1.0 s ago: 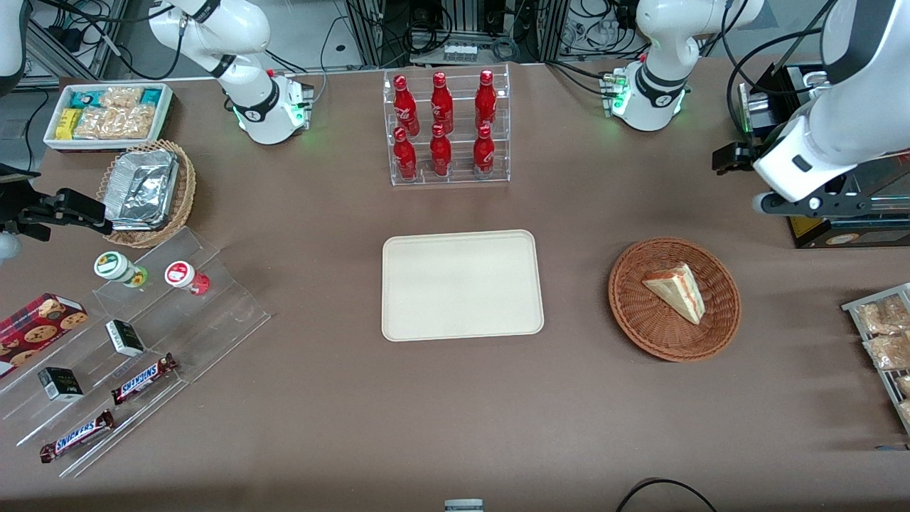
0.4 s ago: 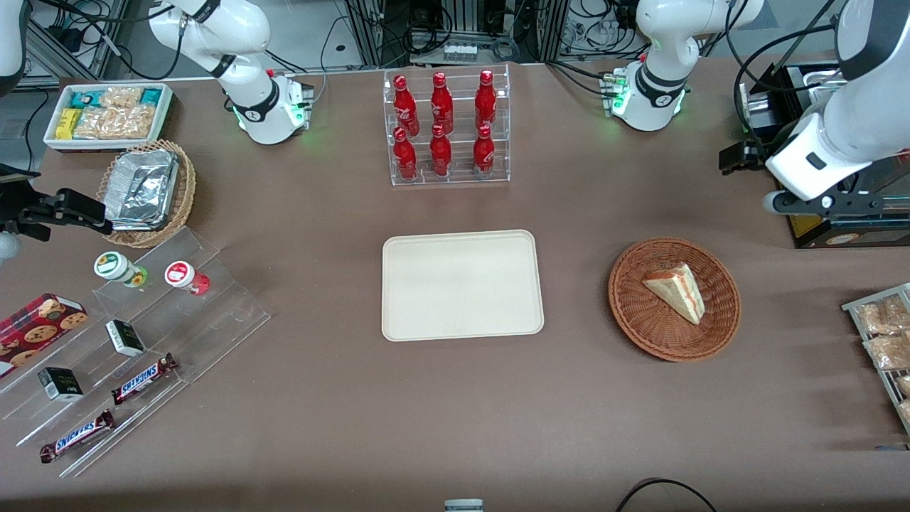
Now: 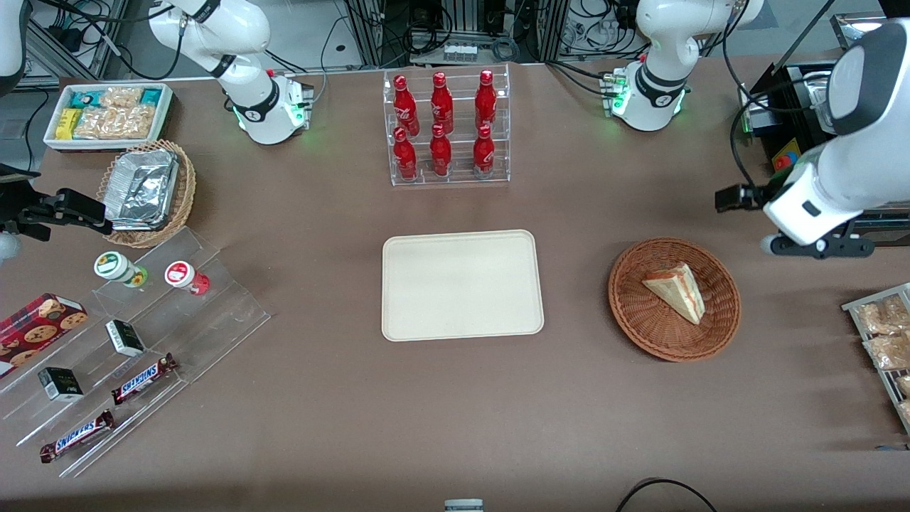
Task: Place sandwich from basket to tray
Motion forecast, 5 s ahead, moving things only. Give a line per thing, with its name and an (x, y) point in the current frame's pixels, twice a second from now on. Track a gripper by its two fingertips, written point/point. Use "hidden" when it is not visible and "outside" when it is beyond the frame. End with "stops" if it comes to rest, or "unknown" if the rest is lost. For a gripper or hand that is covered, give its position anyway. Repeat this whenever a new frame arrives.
triangular sandwich: (677, 292) (677, 292) (677, 292) (677, 292) (677, 292) (677, 292) (677, 291) (677, 290) (665, 288) (605, 294) (546, 295)
gripper: (721, 207)/(775, 207) (707, 243)/(756, 242) (691, 266)/(733, 259) (682, 285)/(712, 261) (674, 293)/(697, 264) (662, 293)/(685, 266) (663, 291)/(685, 268) (670, 279)/(678, 270) (661, 275)/(667, 269) (598, 274)/(606, 270) (526, 272)/(534, 271)

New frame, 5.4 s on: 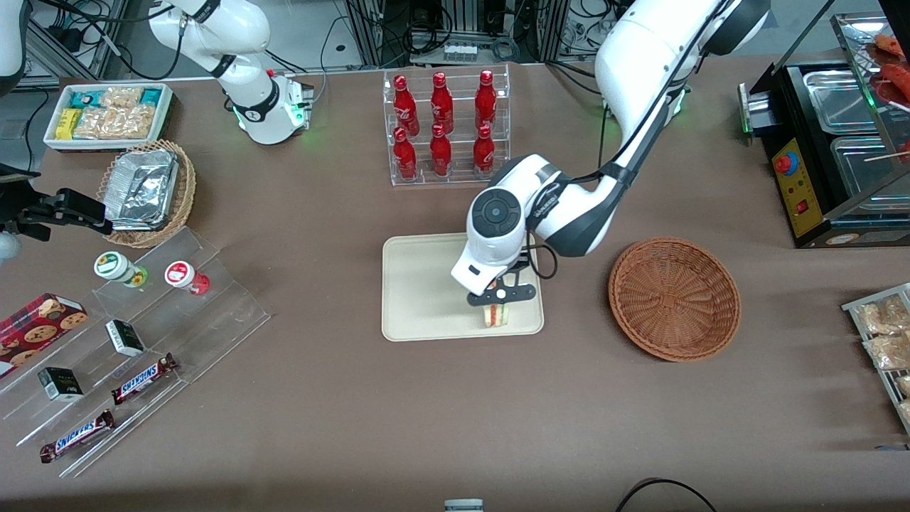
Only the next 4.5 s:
triangular sandwich: (495, 296) (481, 292) (467, 288) stops
gripper: (491, 275)/(499, 274) (471, 272)/(479, 271) (465, 268)/(473, 267) (462, 268)/(469, 268) (452, 269)/(475, 268) (441, 271)/(478, 269) (444, 267)/(486, 264) (502, 282)/(549, 278) (581, 286)/(630, 283) (662, 267)/(714, 265)

